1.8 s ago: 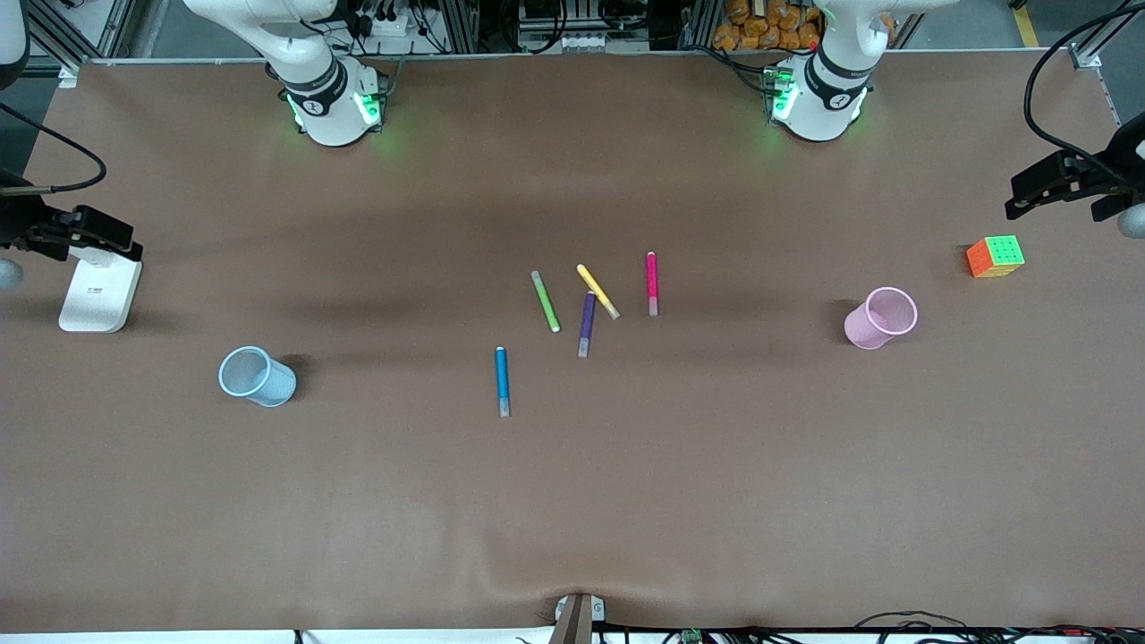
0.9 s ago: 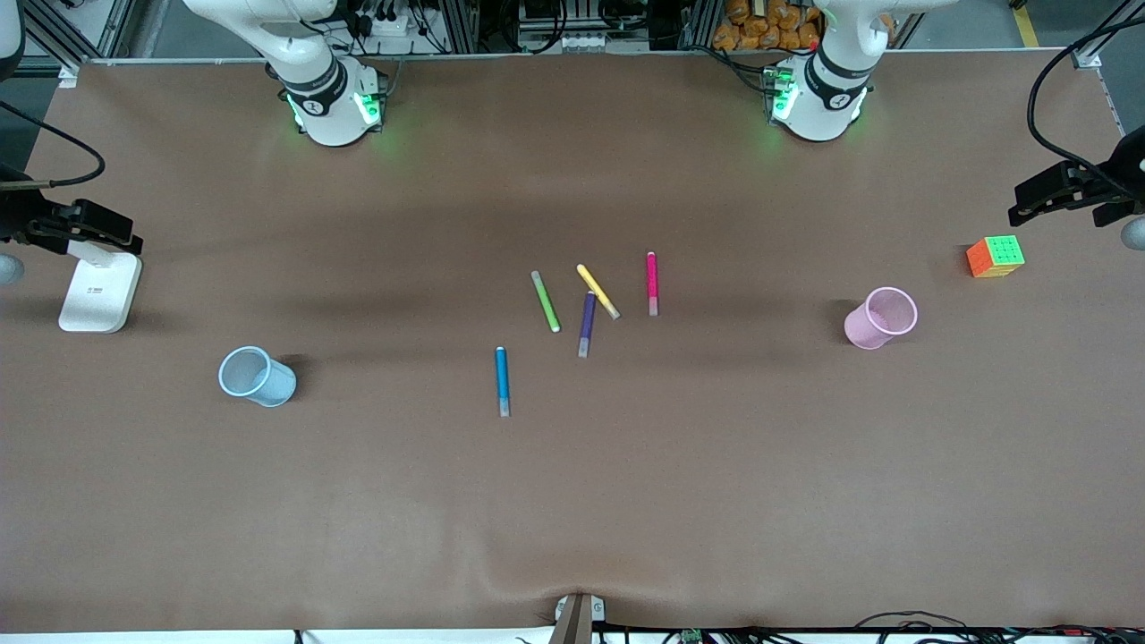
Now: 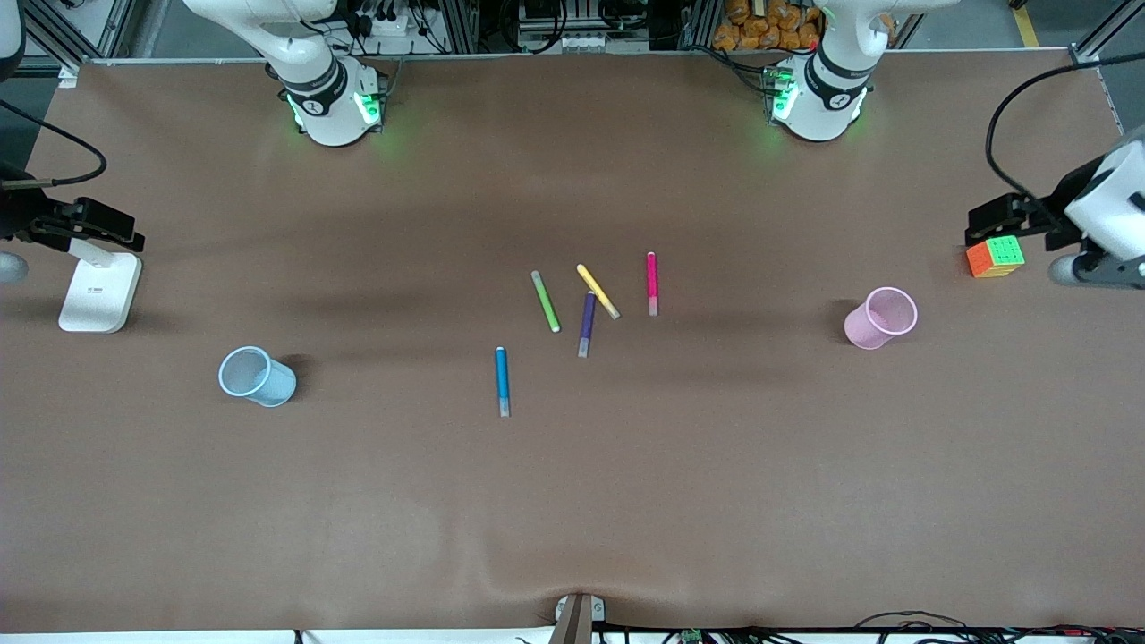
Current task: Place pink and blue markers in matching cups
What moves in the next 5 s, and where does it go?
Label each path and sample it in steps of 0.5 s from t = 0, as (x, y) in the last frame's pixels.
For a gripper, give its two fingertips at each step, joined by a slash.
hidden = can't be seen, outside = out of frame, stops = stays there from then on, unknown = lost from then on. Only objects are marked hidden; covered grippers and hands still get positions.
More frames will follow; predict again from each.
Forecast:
robot's left gripper: (970, 244)/(1044, 246) (917, 258)/(987, 264) (864, 267)/(931, 269) (807, 285)/(870, 284) (751, 292)/(810, 288) (696, 292)/(748, 289) (667, 305)/(715, 300) (643, 307)/(687, 300) (647, 310)/(675, 306) (644, 312)/(666, 309) (653, 314)/(661, 313)
robot's right gripper: (74, 245)/(140, 245) (74, 245)/(141, 245) (86, 249)/(153, 249) (200, 290)/(261, 291) (273, 322)/(330, 321) (329, 339)/(383, 336) (394, 352)/(446, 346) (437, 369)/(486, 363) (457, 383)/(505, 377) (473, 389)/(514, 385) (485, 392)/(507, 390)

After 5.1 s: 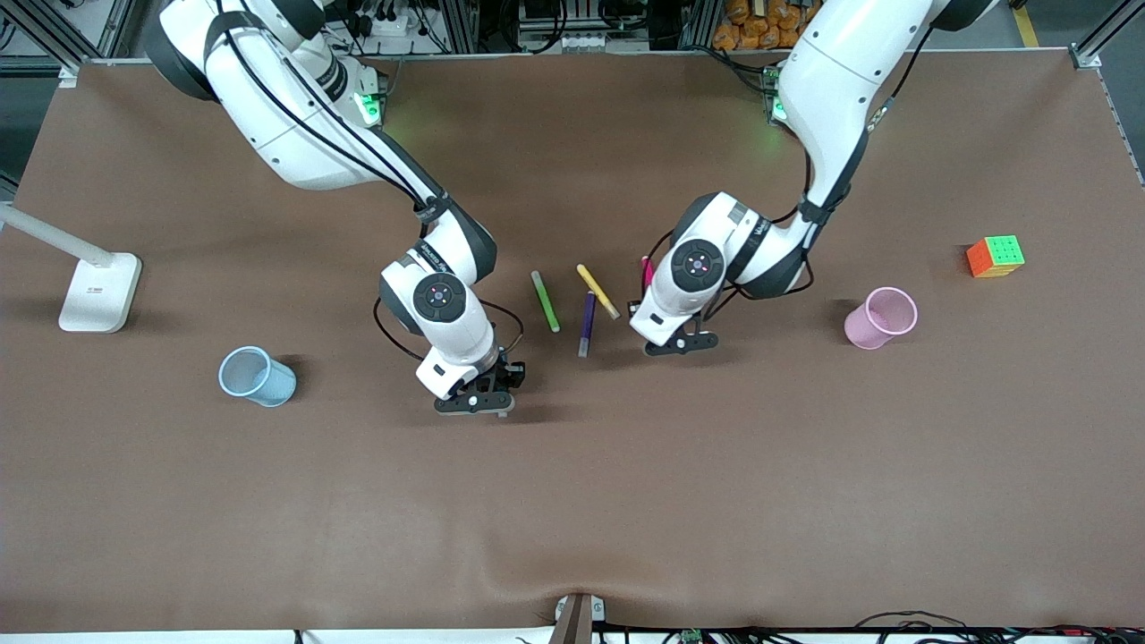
blue marker: (503, 381) (458, 388) (414, 395) (366, 394) (304, 361) (243, 328) (229, 320) (231, 333) (237, 344) (246, 357) (252, 369)
robot's left gripper: (655, 315)/(663, 314) (720, 340)/(729, 338) (803, 360)/(813, 357) (886, 356)/(897, 353) (925, 356)/(937, 353) (924, 355)/(936, 352) (917, 350)/(927, 346) (905, 348)/(915, 344) (890, 352)/(928, 339) (894, 372)/(951, 350) (905, 388)/(967, 368)
robot's right gripper: (486, 392)/(507, 390) (491, 397)/(499, 396) (439, 417)/(449, 416) (361, 406)/(371, 404) (284, 382)/(294, 378) (241, 343)/(251, 340) (231, 333)/(240, 330) (227, 338)/(236, 336) (238, 345)/(246, 343) (237, 350)/(248, 347) (228, 356)/(253, 349)

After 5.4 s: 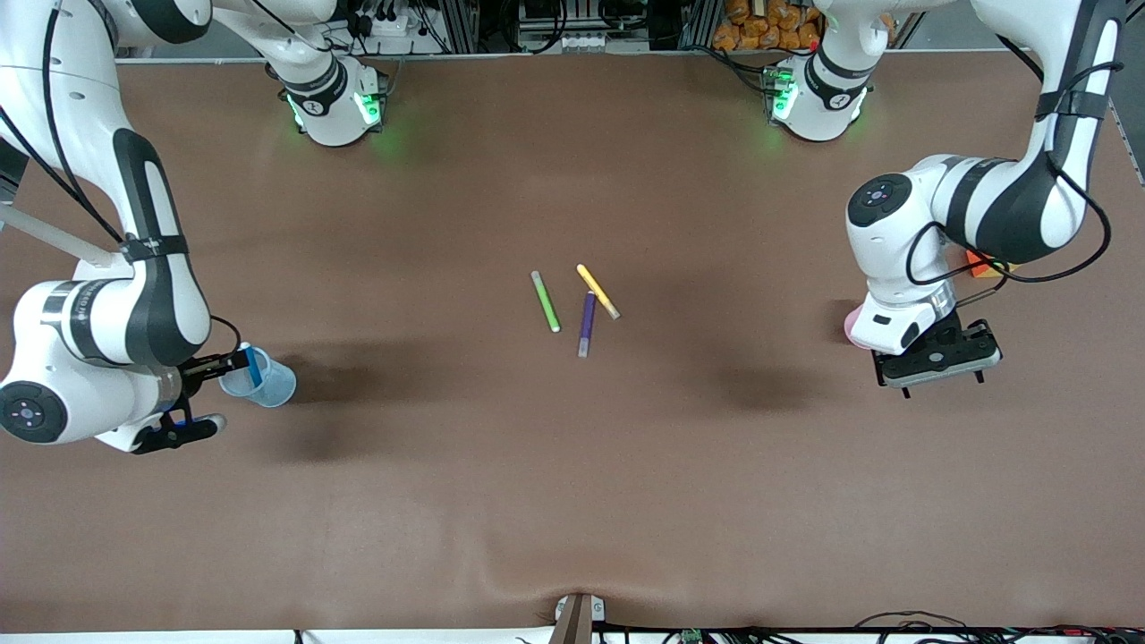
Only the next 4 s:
robot's left gripper: (915, 394)/(981, 377) (931, 390)/(1003, 377) (958, 337)/(1035, 326) (982, 270)/(1060, 265) (984, 191)/(1062, 192) (989, 181)/(1065, 181) (993, 186)/(1070, 186) stops
robot's right gripper: (205, 367)/(243, 357) (136, 359)/(197, 345) (67, 312)/(141, 301) (67, 294)/(141, 287) (82, 288)/(151, 283) (89, 280)/(157, 275) stops

